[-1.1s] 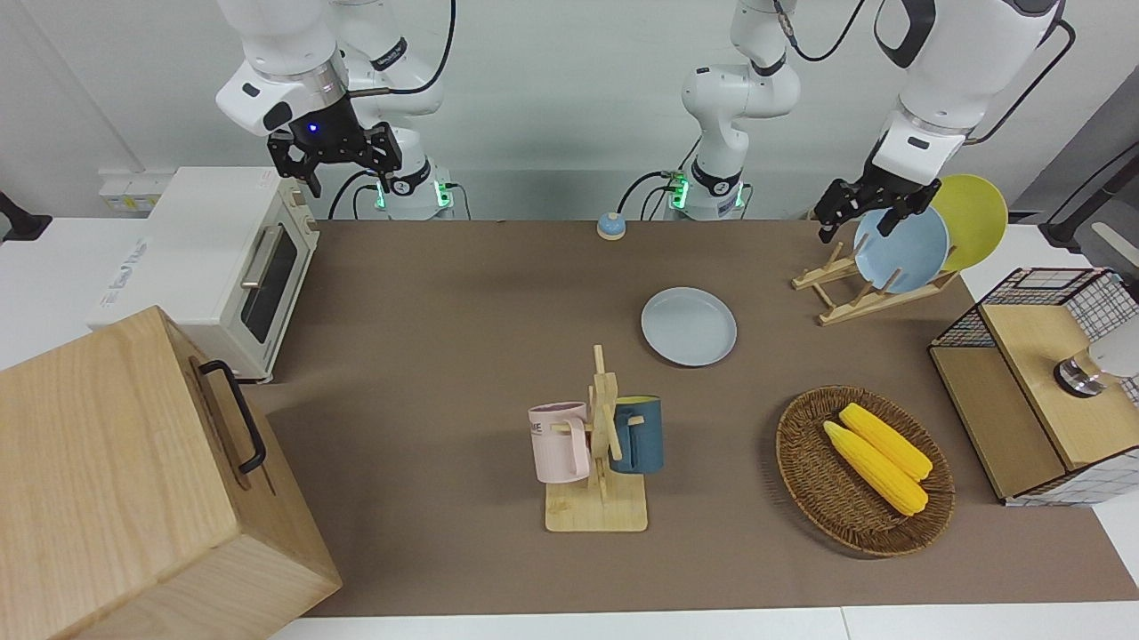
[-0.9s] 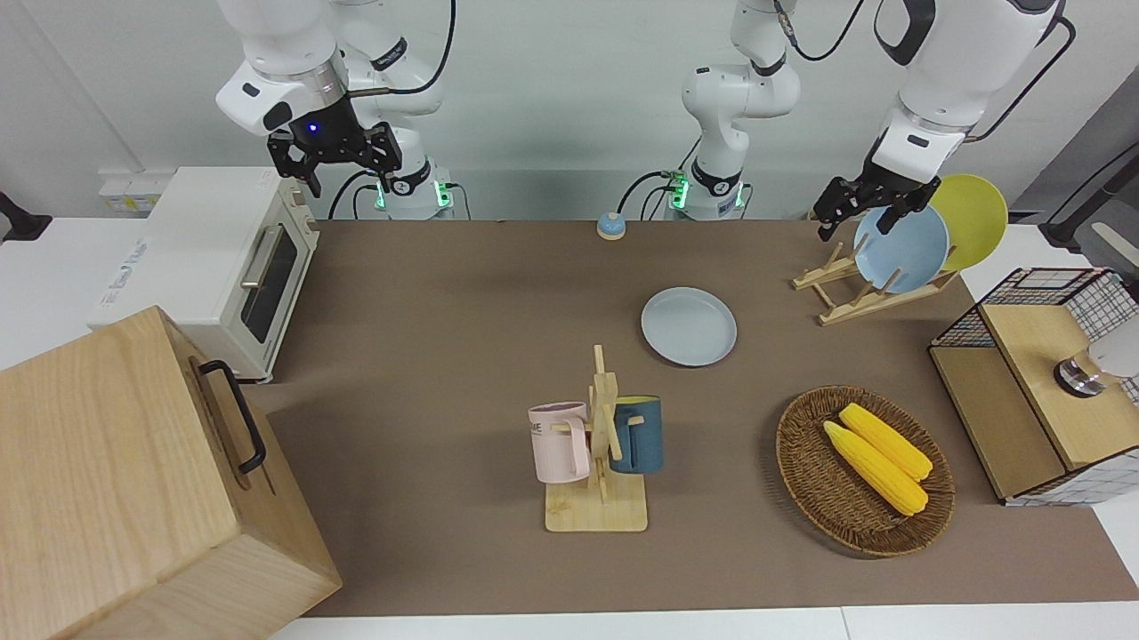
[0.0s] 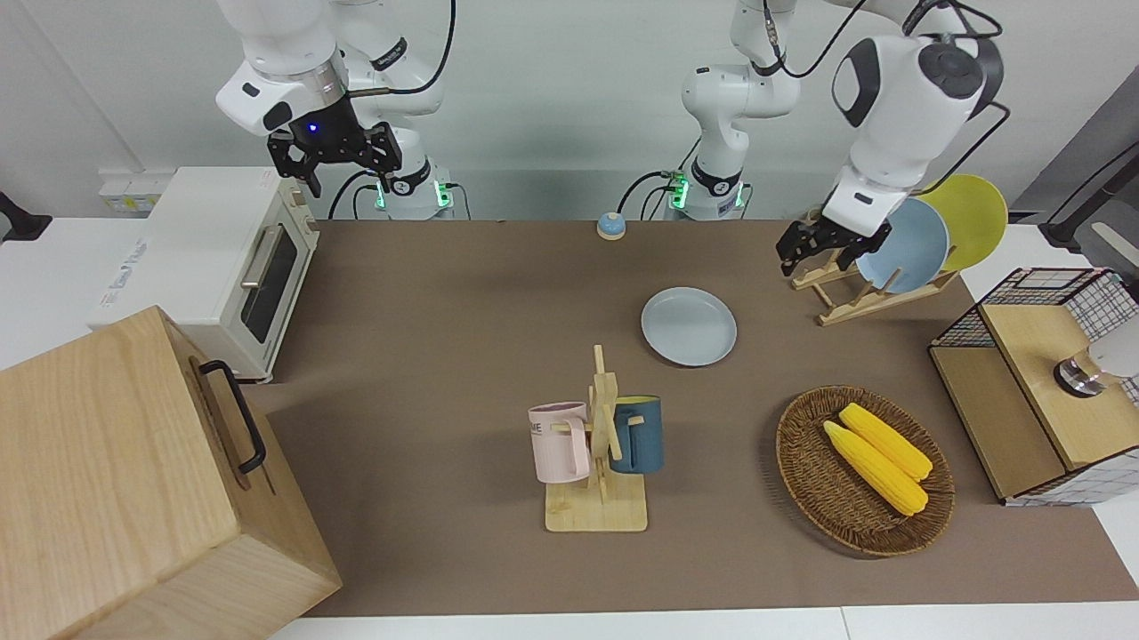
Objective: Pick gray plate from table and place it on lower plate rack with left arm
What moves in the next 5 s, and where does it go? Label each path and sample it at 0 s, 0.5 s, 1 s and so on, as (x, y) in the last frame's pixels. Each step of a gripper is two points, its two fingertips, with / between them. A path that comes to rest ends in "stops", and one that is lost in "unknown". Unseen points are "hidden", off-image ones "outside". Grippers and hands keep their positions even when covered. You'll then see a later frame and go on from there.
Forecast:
gray plate: (689, 327) (689, 327) (689, 327) (689, 327) (691, 327) (702, 328) (717, 329) (781, 304) (810, 287) (838, 271) (856, 262)
robot's left gripper: (788, 271)/(839, 265) (757, 293)/(803, 287) (729, 303)/(770, 297) (714, 315)/(752, 308) (724, 319)/(734, 316) (732, 319)/(734, 319) (758, 308)/(759, 308) (821, 282)/(823, 282) (868, 236)/(869, 235) (890, 219)/(891, 218) (892, 229)/(894, 228)

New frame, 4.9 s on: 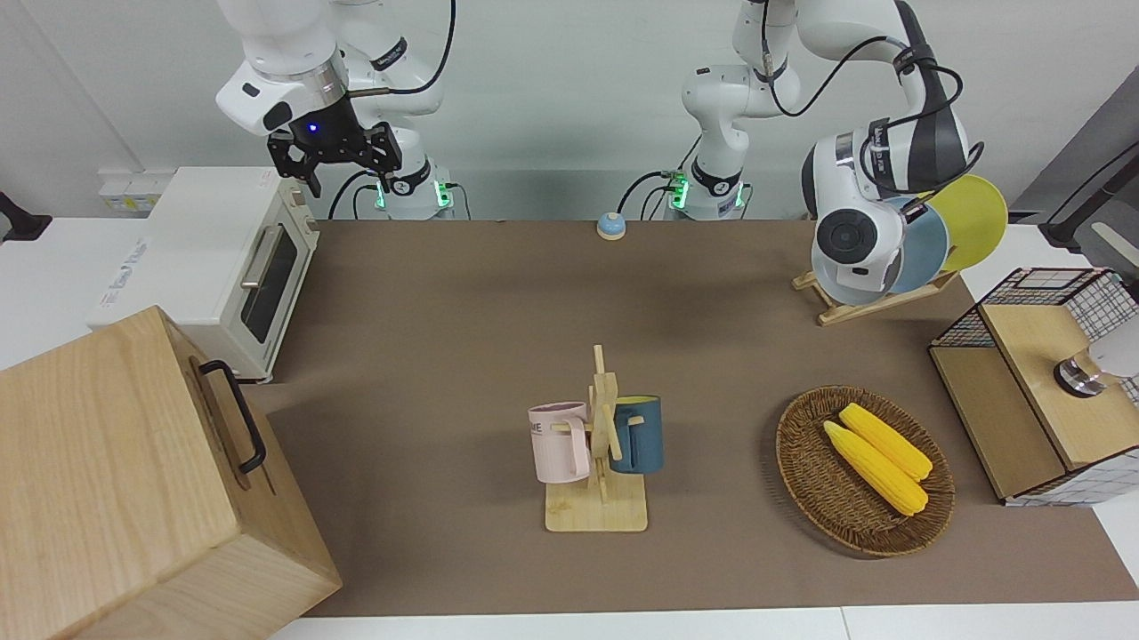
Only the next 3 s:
robot's left gripper: (893, 226)/(894, 225) (889, 234)/(891, 233) (871, 241)/(888, 231) (812, 269)/(857, 241) (769, 276)/(816, 251) (767, 261)/(820, 249) (792, 256)/(845, 246)

